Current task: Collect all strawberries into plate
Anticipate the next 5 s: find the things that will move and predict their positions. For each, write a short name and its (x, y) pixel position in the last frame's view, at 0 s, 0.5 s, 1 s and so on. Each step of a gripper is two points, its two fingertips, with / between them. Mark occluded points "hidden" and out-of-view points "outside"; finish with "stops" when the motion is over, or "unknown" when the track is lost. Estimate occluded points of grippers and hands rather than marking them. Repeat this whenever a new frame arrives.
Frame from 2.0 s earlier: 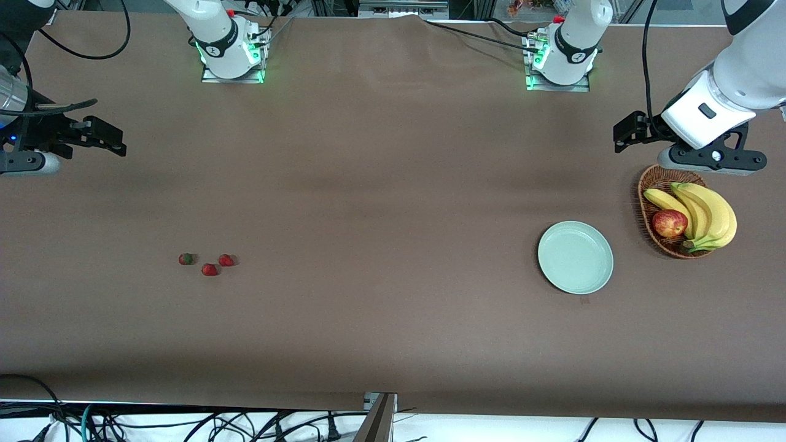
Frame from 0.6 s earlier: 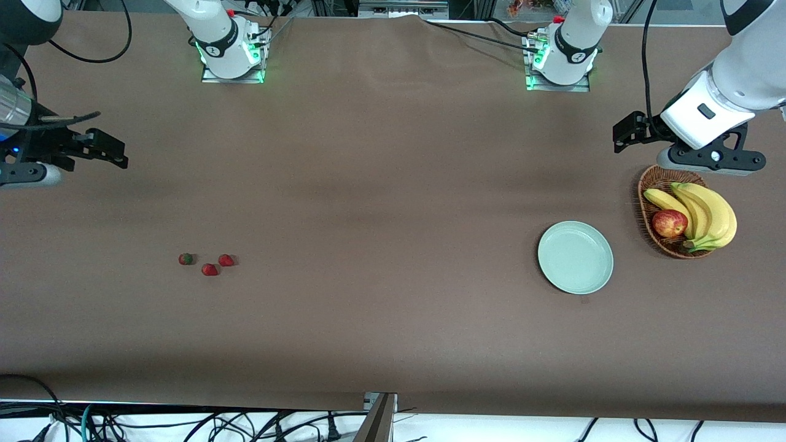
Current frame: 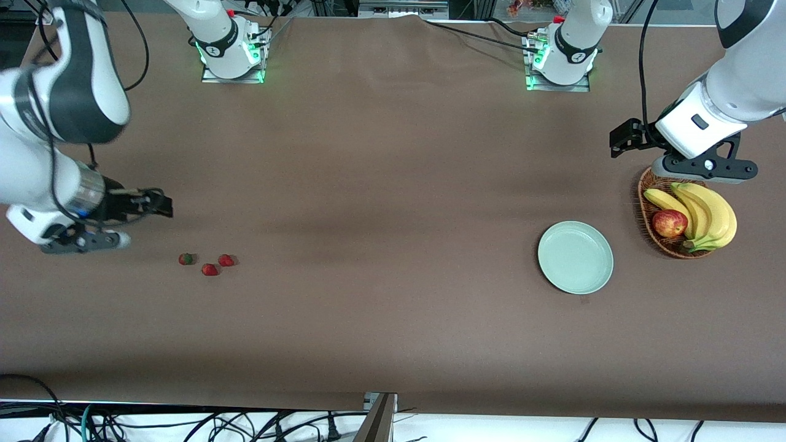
red strawberry: (226, 260) (226, 260) (226, 260) (226, 260) (227, 260) (228, 260) (248, 256) (317, 242) (366, 232) hidden hidden
robot's right gripper: (126, 217)/(168, 213) (180, 250)/(216, 246) (197, 263)/(231, 260) (208, 261)/(240, 258) (211, 257)/(243, 255) (219, 258)/(237, 256) (222, 260)/(233, 259) (283, 260)/(295, 260) (383, 220)/(395, 223) (417, 206)/(428, 209) (394, 216)/(425, 224)

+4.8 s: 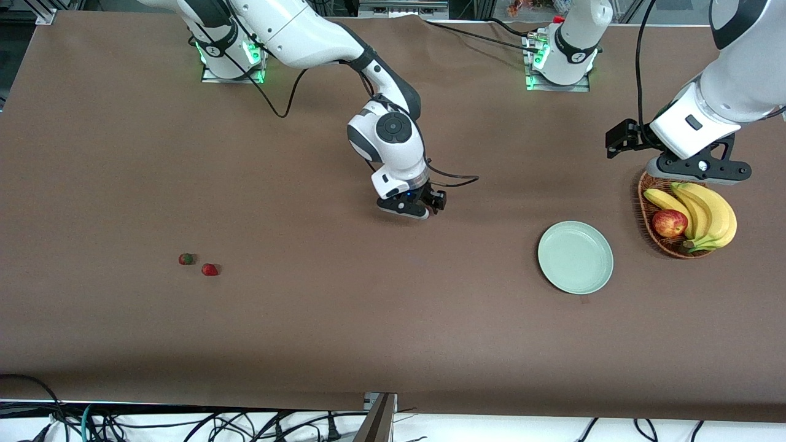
red strawberry: hidden hidden (422, 212) (422, 212) hidden hidden hidden hidden hidden hidden (581, 236)
red strawberry: (210, 269) (210, 269) (210, 269) (210, 269) (210, 269) (210, 269) (212, 269) (224, 270) (249, 270) (322, 251) (395, 231)
robot's left gripper: (610, 154)/(658, 159) (602, 164)/(648, 169) (558, 183)/(596, 188) (461, 223)/(493, 216) (419, 221)/(445, 206) (412, 214)/(434, 202) (418, 212)/(428, 207) (453, 223)/(463, 218) (546, 238)/(559, 236) (580, 255)/(592, 257) (572, 254)/(600, 258)
robot's right gripper: (412, 206)/(435, 212) (331, 242)/(365, 247) (213, 267)/(248, 266) (184, 268)/(217, 266) (193, 269)/(225, 267) (196, 268)/(228, 266) (199, 268)/(223, 267) (206, 269)/(218, 268) (248, 270)/(260, 270) (348, 246)/(360, 249) (405, 224)/(416, 227)

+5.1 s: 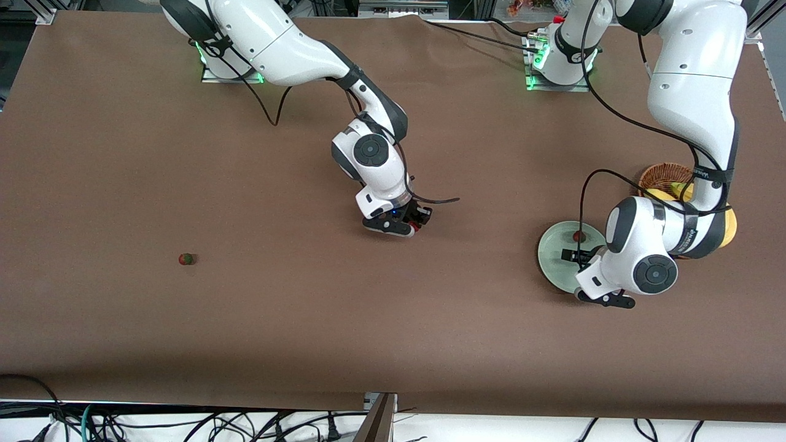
robot's left gripper: (570, 254)/(603, 258) (566, 253)/(600, 259) (513, 243)/(547, 241) (424, 229)/(456, 221) (409, 229)/(436, 222) (417, 229)/(433, 226) (428, 229)/(438, 227) (535, 242)/(548, 242) (556, 251)/(567, 255) (551, 252)/(564, 257) (545, 249)/(576, 260)
robot's right gripper: (408, 223)/(419, 225) (396, 231)/(422, 237) (308, 260)/(343, 265) (212, 269)/(247, 267) (167, 263)/(202, 261) (170, 258)/(203, 257) (168, 258)/(200, 257) (176, 258)/(195, 257) (186, 261)/(198, 260) (274, 258)/(287, 259) (381, 234)/(393, 237)

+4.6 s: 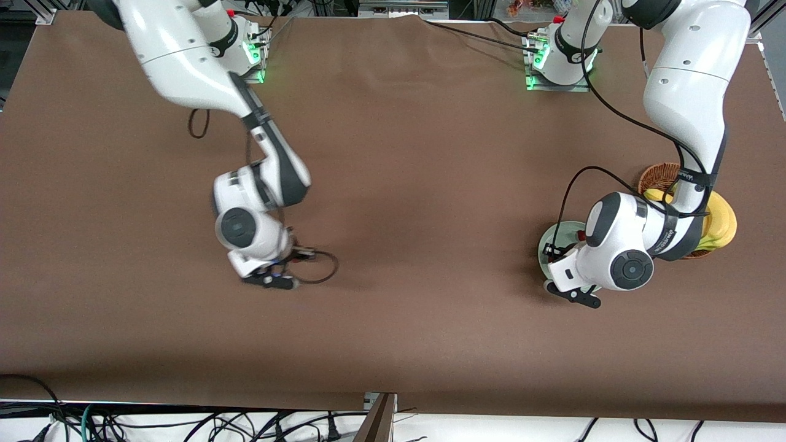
robot's left gripper: (550, 252)/(566, 257) (545, 249)/(576, 260) (546, 245)/(578, 256) (515, 234)/(550, 236) (450, 238)/(482, 229) (415, 242)/(442, 229) (411, 239)/(432, 230) (413, 239)/(429, 233) (418, 240)/(428, 236) (486, 248)/(497, 245) (572, 253)/(584, 256)
robot's right gripper: (292, 254)/(304, 256) (390, 231)/(401, 235) (415, 224)/(427, 227) (378, 235)/(410, 243) (258, 250)/(297, 249) (157, 239)/(200, 236) (88, 180)/(137, 179) (71, 148)/(121, 149) stops

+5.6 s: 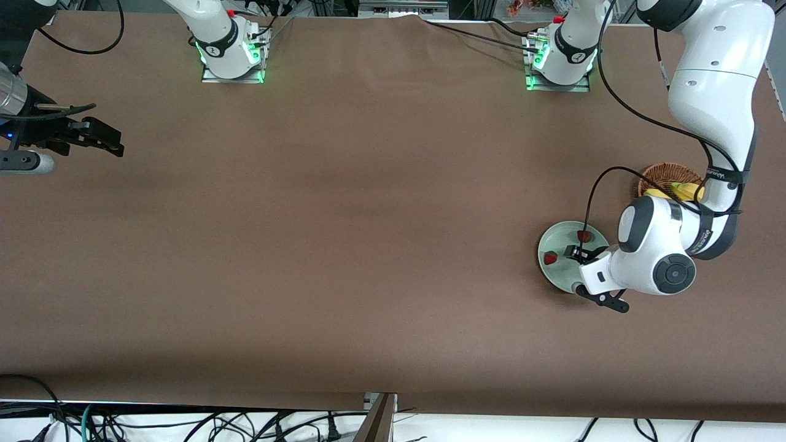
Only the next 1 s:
robot's left gripper: (570, 254)/(592, 262) (578, 236)/(617, 248) (620, 138)/(676, 142)

